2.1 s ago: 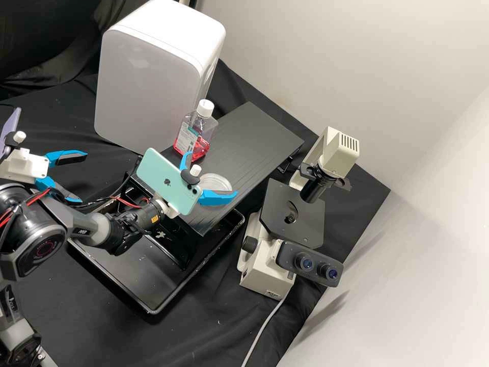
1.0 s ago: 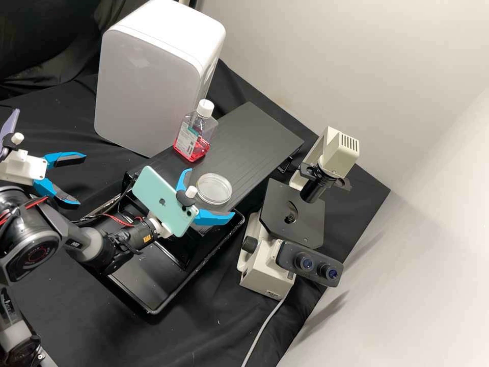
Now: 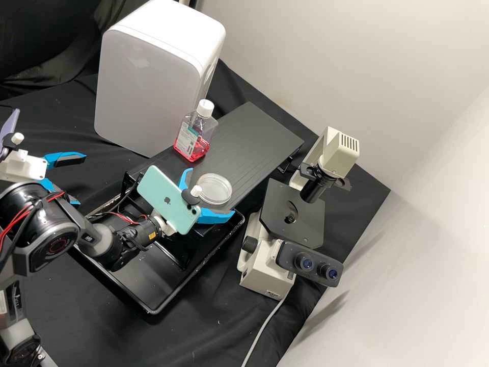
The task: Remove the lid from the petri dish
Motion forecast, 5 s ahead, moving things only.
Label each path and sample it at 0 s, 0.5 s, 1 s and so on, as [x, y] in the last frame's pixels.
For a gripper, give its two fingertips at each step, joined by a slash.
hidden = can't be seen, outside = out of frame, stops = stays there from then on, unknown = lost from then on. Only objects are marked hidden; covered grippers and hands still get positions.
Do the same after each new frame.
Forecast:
right gripper: [192, 168]/[235, 212] [194, 166]/[237, 209] [197, 164]/[239, 206] [199, 165]/[238, 203] [202, 169]/[234, 200] [204, 170]/[233, 198] [204, 169]/[231, 196] [203, 167]/[230, 194] [201, 163]/[229, 192] [198, 163]/[227, 192] [195, 166]/[224, 196]

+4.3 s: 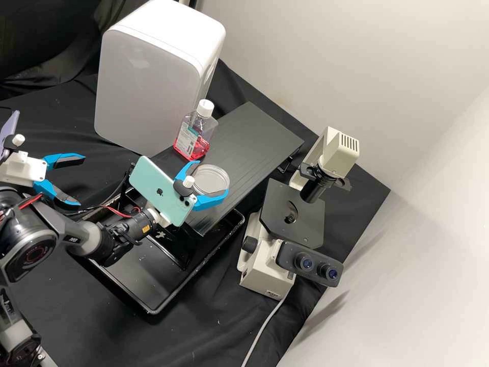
clear petri dish lid: [210, 180] [207, 183] [203, 187] [200, 190] [200, 190] stops
clear petri dish base: [210, 183] [207, 186] [203, 189] [200, 193] [200, 192] stops
right gripper: [200, 161]/[228, 190] [196, 164]/[225, 194] [192, 167]/[222, 198] [189, 171]/[219, 201] [191, 171]/[219, 199] [193, 172]/[219, 197] [194, 172]/[219, 196] [192, 171]/[221, 200] [190, 169]/[224, 203] [185, 165]/[224, 202] [179, 160]/[222, 198]

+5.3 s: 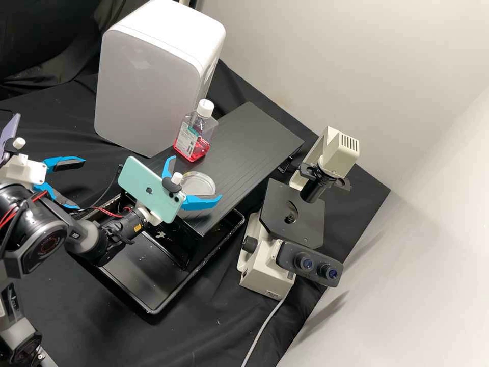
clear petri dish lid: [197, 187] [197, 187] [197, 187] [197, 187] [198, 187] [200, 187] [201, 185] [201, 182] [195, 177] [186, 169] [180, 167]
right gripper: [176, 157]/[222, 196] [177, 160]/[222, 198] [179, 163]/[223, 200] [182, 166]/[222, 200] [187, 167]/[221, 196] [190, 167]/[220, 194] [191, 166]/[221, 193] [190, 163]/[222, 190] [183, 157]/[216, 184] [173, 150]/[206, 175] [167, 148]/[201, 172]

